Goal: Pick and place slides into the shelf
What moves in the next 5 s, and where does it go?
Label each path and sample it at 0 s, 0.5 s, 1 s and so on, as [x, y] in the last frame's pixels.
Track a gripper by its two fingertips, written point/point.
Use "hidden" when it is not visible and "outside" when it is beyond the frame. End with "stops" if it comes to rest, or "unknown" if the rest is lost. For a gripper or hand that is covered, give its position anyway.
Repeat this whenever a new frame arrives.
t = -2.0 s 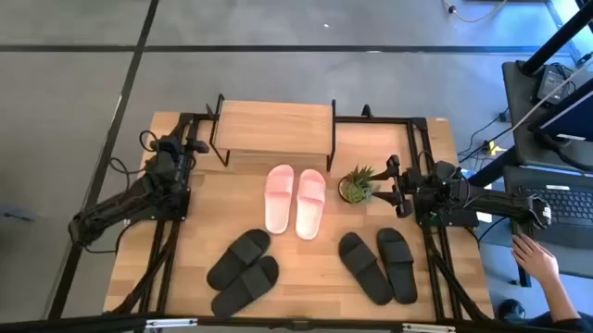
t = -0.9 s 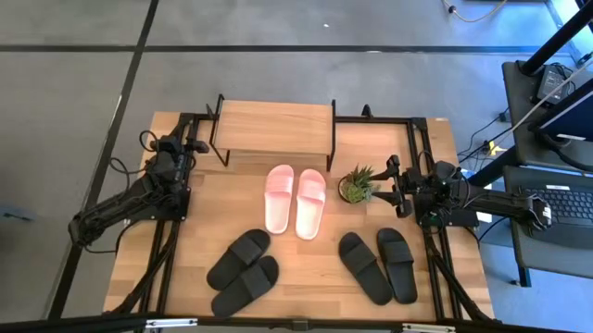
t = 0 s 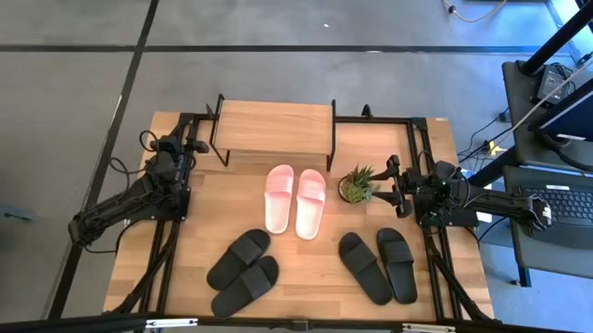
robot's left gripper: [181, 125]/[193, 125] [181, 125]/[193, 125] [181, 125]/[193, 125] [181, 125]/[193, 125] [181, 125]/[193, 125] [181, 125]/[193, 125] [187, 125]/[198, 126] [224, 143]/[230, 153] [228, 149]/[232, 160] stops
robot's right gripper: [372, 193]/[369, 179] [372, 193]/[369, 179] [373, 190]/[369, 181] [376, 185]/[370, 177] [371, 160]/[371, 147] [328, 167]/[330, 152] [311, 195]/[312, 181] [305, 201]/[307, 188] [309, 204]/[311, 191] [310, 190]/[312, 185] [308, 190]/[308, 190]

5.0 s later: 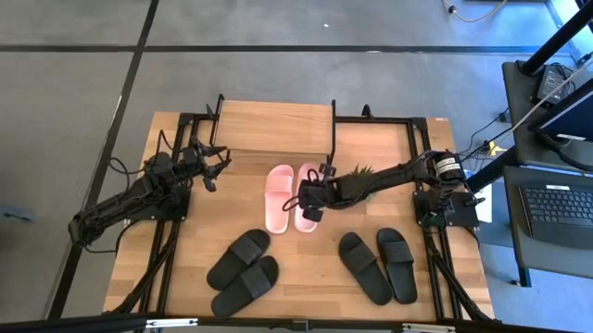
pink slide sandal: [308, 198] [297, 187] [298, 158] [304, 145] [311, 132] [316, 125] stops
robot's right gripper: [308, 190]/[308, 190] [293, 182]/[293, 182] [303, 123]/[303, 123] [311, 110]/[311, 110] [313, 112]/[313, 112] [316, 112]/[316, 112] [317, 114]/[318, 112] [319, 116]/[319, 112] [310, 118]/[310, 113] [276, 177]/[275, 173] [280, 199]/[280, 195]

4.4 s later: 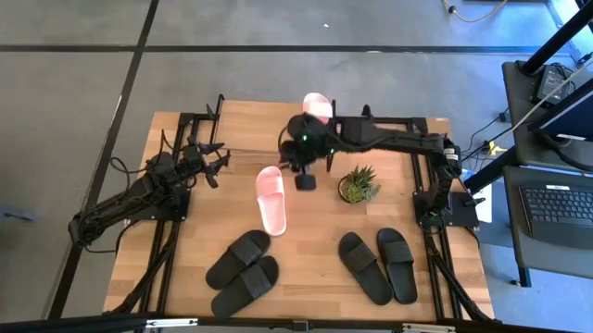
pink slide sandal: [271, 201] [271, 201] [271, 201] [271, 201] [272, 201] [273, 201] [275, 203] [263, 160] [273, 127] [284, 120] [287, 126]
robot's right gripper: [279, 169]/[279, 164] [280, 197]/[279, 193] [275, 200]/[275, 191] [278, 208]/[276, 197] [276, 198]/[276, 187] [276, 192]/[277, 189] [271, 187]/[271, 187] [267, 140]/[267, 140] [278, 112]/[279, 112] [291, 106]/[291, 106] [294, 111]/[294, 111]

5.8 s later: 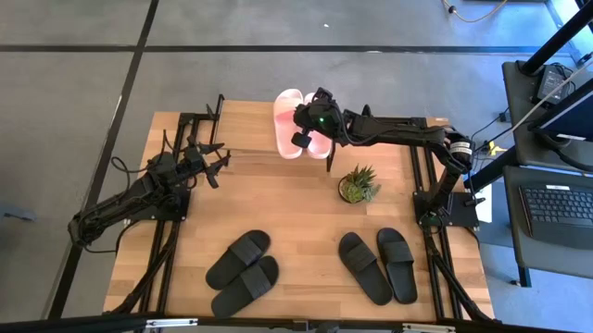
robot's right gripper: [295, 109]/[296, 108] [294, 112]/[297, 106] [292, 111]/[297, 102] [295, 117]/[301, 106] [295, 121]/[302, 111] [294, 177]/[293, 166] [295, 177]/[296, 166] [296, 176]/[296, 164] [292, 170]/[293, 158] [294, 180]/[294, 169] [290, 179]/[290, 168]

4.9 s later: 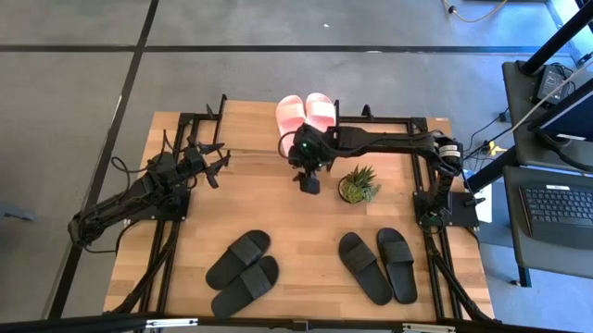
robot's left gripper: [225, 145]/[231, 156] [225, 145]/[231, 156] [225, 145]/[231, 156] [225, 145]/[231, 156] [225, 145]/[231, 156] [228, 148]/[232, 158] [228, 160]/[226, 172] [237, 176]/[234, 190] [244, 217]/[239, 230] [244, 249]/[238, 260] [247, 246]/[242, 256]
robot's right gripper: [293, 180]/[293, 169] [284, 172]/[284, 161] [276, 171]/[276, 159] [292, 175]/[291, 163] [322, 204]/[323, 190] [336, 251]/[340, 235] [341, 258]/[348, 246] [335, 246]/[343, 235] [325, 247]/[332, 236] [323, 233]/[329, 222] [326, 234]/[333, 223]

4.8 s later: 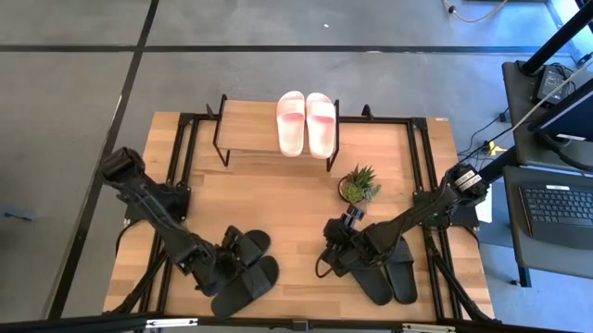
black slide sandal: [238, 259] [238, 259] [237, 253] [239, 212] [240, 196] [240, 188] [241, 183] [241, 184] [240, 184] [240, 181] [240, 173]
robot's left gripper: [244, 251]/[239, 261] [247, 246]/[243, 255] [246, 241]/[246, 242] [240, 192]/[240, 192] [236, 181]/[236, 181] [236, 169]/[236, 170] [241, 167]/[242, 170] [241, 170]/[244, 179] [244, 177]/[247, 187] [236, 231]/[234, 241] [243, 220]/[243, 230]

